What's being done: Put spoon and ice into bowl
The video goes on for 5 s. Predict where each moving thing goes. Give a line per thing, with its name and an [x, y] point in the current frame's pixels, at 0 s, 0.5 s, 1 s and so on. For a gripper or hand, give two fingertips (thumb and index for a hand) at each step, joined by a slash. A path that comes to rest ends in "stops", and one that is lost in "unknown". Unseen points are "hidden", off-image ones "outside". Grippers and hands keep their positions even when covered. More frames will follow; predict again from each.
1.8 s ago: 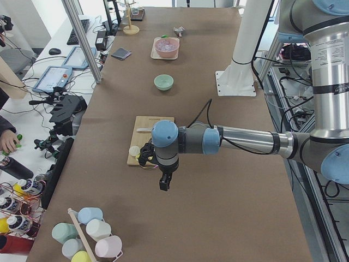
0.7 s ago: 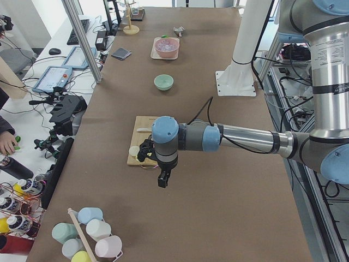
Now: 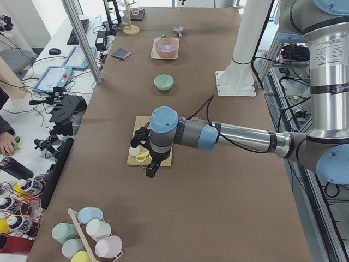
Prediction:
white spoon: hidden hidden hidden hidden [148, 129] [148, 129] [149, 128] [150, 127] [151, 125] [154, 110] [157, 93]
human hand: [17, 146]/[14, 153] [17, 145]/[14, 151] [18, 143]/[14, 150] [21, 140]/[17, 146] [21, 139]/[18, 146] [19, 141]/[17, 148] stops
robot's left gripper: [148, 172]/[159, 156] [141, 164]/[154, 149] [143, 148]/[154, 133] [144, 139]/[150, 125] [139, 134]/[144, 121] [137, 131]/[141, 121] [140, 132]/[142, 124] [142, 131]/[144, 126] [143, 127]/[144, 126] [145, 104]/[146, 103] [152, 82]/[152, 81]
robot's right gripper: [181, 5]/[178, 1] [178, 4]/[175, 0] [175, 10]/[173, 7] [170, 27]/[170, 22] [168, 37]/[169, 31] [168, 43]/[169, 36] [167, 44]/[168, 37] [167, 44]/[168, 37] [167, 44]/[168, 37] [167, 44]/[168, 37] [166, 47]/[166, 40]

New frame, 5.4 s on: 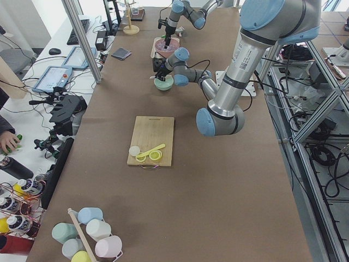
clear ice cube: [166, 48] [166, 48] [166, 48] [166, 48] [166, 48] [165, 48] [164, 47] [164, 50] [164, 53] [165, 61] [167, 70]
human hand: [20, 141]/[17, 147] [18, 141]/[16, 148] [17, 141]/[15, 148] [17, 142]/[15, 148] [19, 144]/[16, 150] [17, 144]/[14, 150] [15, 144]/[12, 151] [14, 144]/[10, 151] [13, 145]/[9, 151] outside outside
robot's left gripper: [156, 77]/[156, 77] [157, 81]/[157, 77] [156, 84]/[157, 72] [154, 87]/[156, 75] [155, 88]/[156, 76] [155, 88]/[156, 76] [152, 88]/[154, 76] [142, 101]/[146, 90] [129, 124]/[138, 114] [118, 159]/[131, 145] [120, 172]/[134, 157]
robot's right gripper: [165, 48]/[165, 42] [165, 49]/[165, 42] [164, 49]/[164, 42] [164, 50]/[164, 44] [165, 50]/[165, 46] [165, 49]/[165, 47] [164, 47]/[164, 45] [162, 48]/[162, 47] [162, 53]/[163, 51] [165, 60]/[165, 58] [166, 70]/[166, 68]

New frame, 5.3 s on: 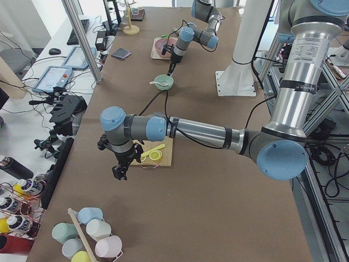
human hand: outside outside outside outside [11, 143]/[7, 147] [17, 145]/[13, 150] [20, 146]/[16, 151] [21, 146]/[17, 152] stops
robot's left gripper: [126, 178]/[138, 163] [127, 179]/[139, 164] [127, 180]/[140, 164] [131, 184]/[144, 168] [144, 177]/[151, 159] [153, 175]/[157, 156] [154, 176]/[158, 157] [153, 175]/[157, 156] [153, 179]/[157, 160] [152, 182]/[156, 163] [152, 184]/[156, 165]
robot's right gripper: [168, 75]/[168, 73] [167, 80]/[168, 77] [165, 80]/[168, 72] [158, 66]/[161, 59] [155, 45]/[156, 38] [158, 24]/[156, 18] [172, 8]/[169, 2] [184, 5]/outside stops

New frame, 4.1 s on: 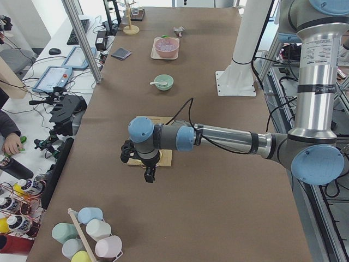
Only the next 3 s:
robot's left gripper: [153, 179]/[157, 161] [151, 182]/[156, 164] [152, 184]/[156, 166] [155, 186]/[159, 168] [157, 188]/[160, 169] [160, 190]/[163, 171] [160, 190]/[163, 171]

